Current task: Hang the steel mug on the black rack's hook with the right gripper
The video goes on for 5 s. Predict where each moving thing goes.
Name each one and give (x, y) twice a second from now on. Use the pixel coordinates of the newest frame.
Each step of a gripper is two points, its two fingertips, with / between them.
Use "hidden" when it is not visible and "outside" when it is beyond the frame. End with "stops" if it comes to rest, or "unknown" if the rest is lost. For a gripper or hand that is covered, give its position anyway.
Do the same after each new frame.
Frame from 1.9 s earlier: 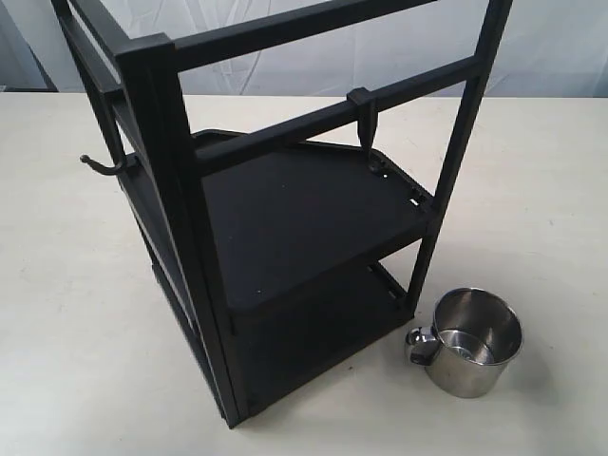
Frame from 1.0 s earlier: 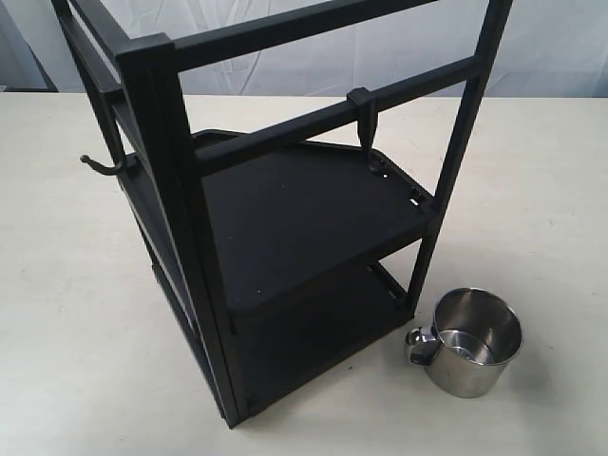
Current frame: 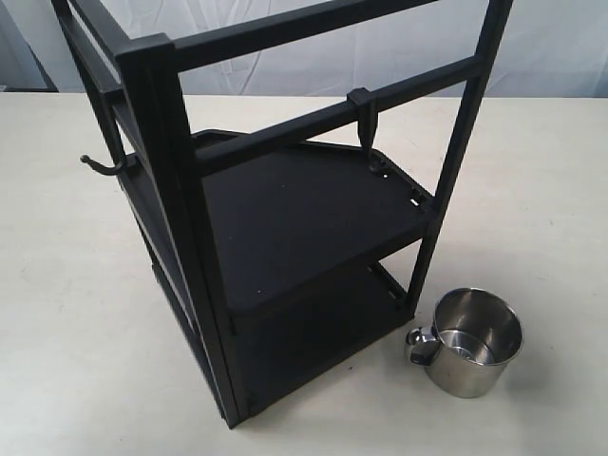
steel mug: (470, 343) (470, 343) (470, 343) (461, 338) (439, 324) (421, 270) (420, 227) (420, 222) (413, 224) (406, 227) (407, 222)
robot's right gripper: outside outside (514, 293)/(579, 306) (491, 350)/(517, 354) (500, 360)/(503, 360) (419, 303)/(421, 303) (441, 246)/(443, 248) (457, 245)/(459, 247) (429, 251)/(432, 254) (418, 269)/(420, 271) (417, 259)/(420, 263)

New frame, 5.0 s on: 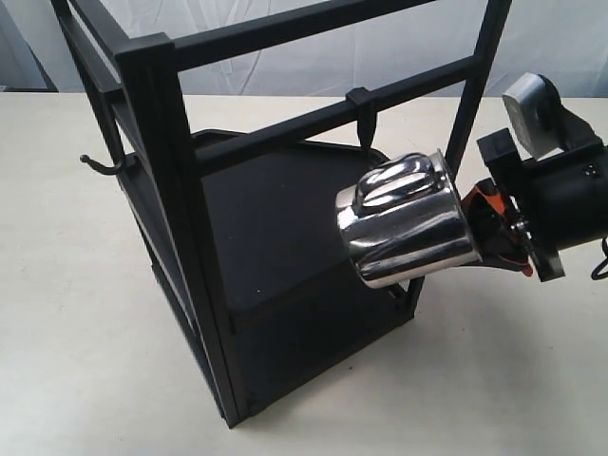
steel mug: (407, 222) (409, 216) (414, 199) (406, 215) (399, 232) (394, 238) (389, 241) stops
robot's right gripper: (417, 259)/(420, 263) (410, 248)/(437, 271) (430, 220)/(461, 237) (432, 226)/(463, 241) (433, 205)/(463, 222) (521, 203)/(565, 208) (606, 211)/outside outside outside outside outside

